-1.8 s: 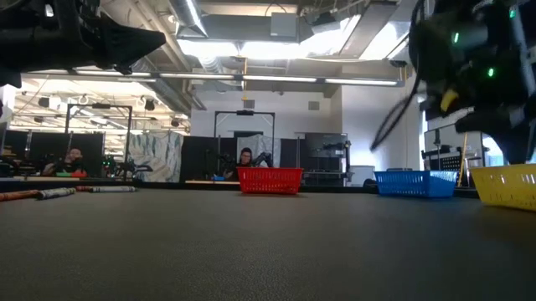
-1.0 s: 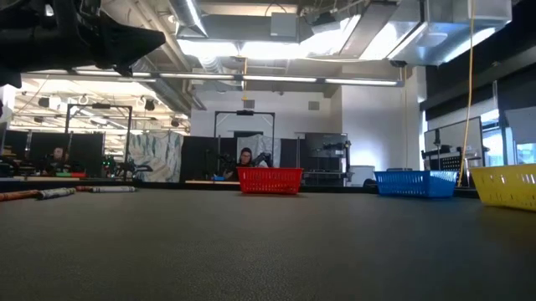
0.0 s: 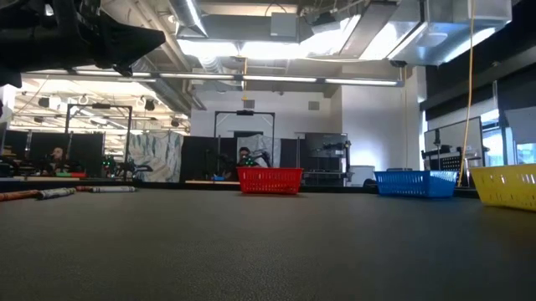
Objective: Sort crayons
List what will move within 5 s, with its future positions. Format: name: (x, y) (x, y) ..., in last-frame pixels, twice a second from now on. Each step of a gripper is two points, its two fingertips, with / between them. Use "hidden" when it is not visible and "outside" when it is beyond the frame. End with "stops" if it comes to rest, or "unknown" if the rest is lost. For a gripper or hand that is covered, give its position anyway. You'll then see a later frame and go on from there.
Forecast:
red crayon: hidden hidden hidden hidden hidden hidden (477, 174) (315, 138) (256, 111) (251, 58) (251, 46)
left gripper: (164, 35)/(164, 40) (164, 35)/(164, 40) (164, 35)/(164, 40) (164, 34)/(164, 39) (164, 33)/(164, 38) (163, 31)/(163, 37) (163, 35)/(163, 41) (168, 68)/(168, 72) (189, 80)/(185, 76) (204, 68)/(198, 61) (223, 58)/(219, 55)
right gripper: outside outside outside outside outside outside (471, 175)/(475, 169) (302, 126)/(305, 121) (247, 94)/(249, 90) (246, 40)/(248, 36) (255, 21)/(257, 22)

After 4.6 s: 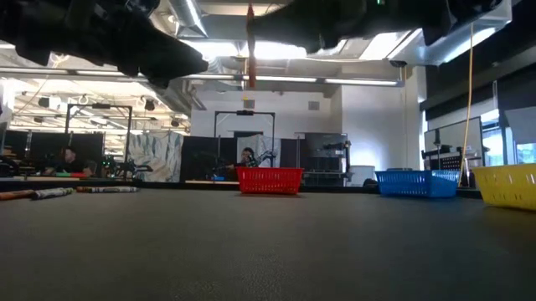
red crayon: (251, 46) (251, 46) (250, 45) (248, 63) (250, 108) (255, 135) hidden hidden hidden hidden hidden
left gripper: (207, 64)/(201, 58) (227, 57)/(223, 54) (247, 50)/(245, 51) (257, 65)/(256, 68) (257, 110)/(255, 112) (262, 133)/(257, 134) (263, 132)/(251, 132) (281, 71)/(275, 77) (289, 43)/(284, 51) (289, 40)/(284, 48) (288, 36)/(284, 45)
right gripper: (247, 28)/(250, 24) (257, 20)/(259, 22) (267, 12)/(268, 19) (296, 8)/(289, 20) (331, 14)/(313, 23) (332, 18)/(312, 24) (332, 19)/(312, 24) (334, 20)/(314, 24) (374, 1)/(367, 0) outside outside

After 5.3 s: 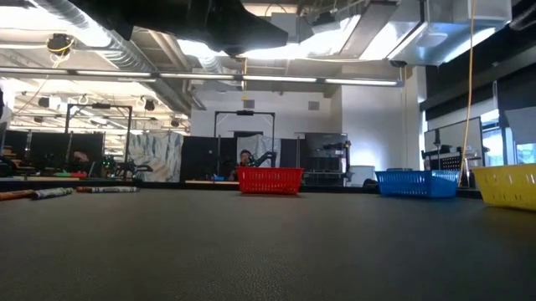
yellow crayon: hidden hidden hidden hidden hidden hidden hidden hidden hidden (522, 106) (515, 132)

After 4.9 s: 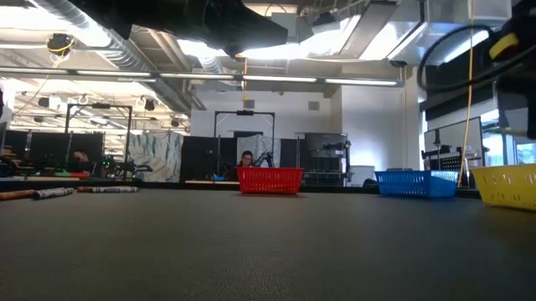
red crayon: hidden hidden hidden hidden hidden hidden hidden (528, 162) (430, 145) (330, 129) (285, 130)
left gripper: (288, 31)/(284, 42) (288, 31)/(284, 42) (288, 32)/(284, 43) (288, 30)/(284, 42) (288, 30)/(284, 41) (288, 29)/(284, 41) (288, 29)/(284, 41) (288, 30)/(284, 41) (271, 59)/(268, 67) (242, 73)/(241, 81) (217, 69)/(218, 79)
right gripper: (534, 138)/(528, 134) outside outside outside outside outside outside outside (350, 124)/(349, 119) (319, 121)/(318, 116) (278, 122)/(277, 119)

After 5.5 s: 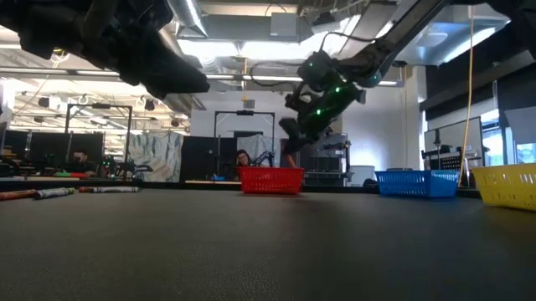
blue crayon: (123, 189) (123, 189) (123, 189) (123, 189) (123, 189) (123, 189) (123, 189) (123, 189) (124, 189) (125, 182) (159, 136)
left gripper: (207, 79)/(209, 88) (211, 82)/(212, 92) (211, 99)/(207, 104) (204, 120)/(195, 119) (167, 143)/(158, 143) (141, 175)/(129, 174) (139, 188)/(127, 185) (138, 191)/(128, 188) (136, 191)/(131, 188) (141, 183)/(137, 181) (176, 129)/(172, 129)
right gripper: (285, 154)/(282, 151) (284, 150)/(276, 149) (296, 113)/(295, 115) (311, 64)/(316, 68) (322, 21)/(320, 26) (332, 24)/(336, 29) (331, 21)/(336, 27) (331, 21)/(335, 27) (331, 20)/(335, 26) (330, 19)/(331, 24) (327, 15)/(324, 23)

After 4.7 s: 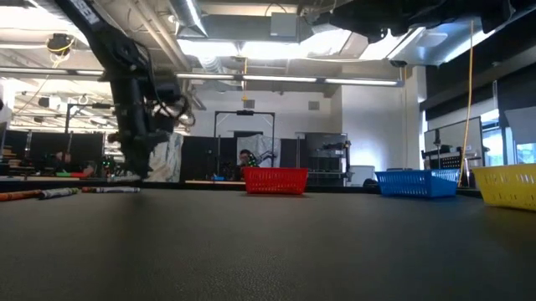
blue crayon: (126, 178) (181, 108) (231, 46) (253, 17) (252, 16) (255, 16) (297, 29) (345, 67) (379, 117) (413, 166) hidden
left gripper: (145, 178)/(141, 176) (196, 97)/(192, 98) (240, 26)/(237, 30) (256, 0)/(253, 0) (256, 0)/(253, 0) (258, 0)/(254, 0) (258, 21)/(253, 26) (257, 36)/(250, 45) (257, 38)/(247, 48) (257, 41)/(244, 51) (257, 41)/(244, 51)
right gripper: (330, 18)/(329, 23) (326, 13)/(321, 22) (317, 10)/(312, 21) (289, 11)/(295, 18) (251, 22)/(261, 32) (240, 29)/(247, 36) (286, 43)/(290, 43) (336, 78)/(339, 76) (372, 123)/(372, 121) (407, 168)/(405, 166) (415, 177)/(404, 176)

